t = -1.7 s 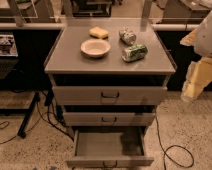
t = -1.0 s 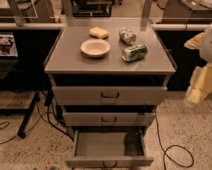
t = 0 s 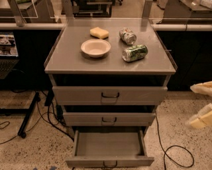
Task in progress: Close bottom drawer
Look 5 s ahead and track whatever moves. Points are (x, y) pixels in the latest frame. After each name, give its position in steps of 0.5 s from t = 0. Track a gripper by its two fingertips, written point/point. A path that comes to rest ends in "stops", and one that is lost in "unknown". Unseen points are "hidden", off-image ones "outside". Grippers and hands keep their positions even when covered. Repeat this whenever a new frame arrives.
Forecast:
robot gripper with yellow fingers: (191, 88)/(187, 125) (187, 99)/(186, 110) (181, 110)/(181, 113) (172, 122)/(172, 125) (164, 134)/(165, 137) (159, 143)/(161, 146) (158, 146)/(160, 149) (157, 149)/(159, 152) (154, 154)/(155, 156) (150, 157)/(152, 160) (148, 159)/(149, 162)

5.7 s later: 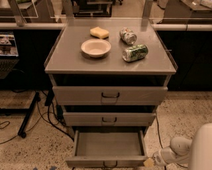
gray drawer with black handle: (109, 147) (109, 147) (109, 147) (109, 146) (109, 144) (109, 141) (109, 138) (109, 137) (109, 134) (109, 132) (109, 132)
robot gripper with yellow fingers: (144, 162)/(145, 165) (143, 165)/(144, 167) (142, 164)/(143, 166) (142, 161)/(143, 164) (141, 157)/(142, 160) (139, 152)/(140, 155) (137, 149)/(138, 151) (136, 146)/(137, 149) (136, 143)/(136, 146) (135, 141)/(136, 143) (135, 138)/(136, 140)

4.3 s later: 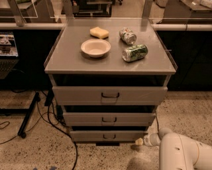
robot gripper with yellow fingers: (135, 141)/(136, 144) (135, 139)/(136, 141) (137, 140)/(138, 142) (139, 142)/(140, 144) (140, 141)/(141, 144) (141, 141)/(142, 143) (142, 140)/(143, 143) (142, 140)/(143, 142) (142, 139)/(143, 142) (142, 138)/(143, 141) (140, 135)/(141, 138)

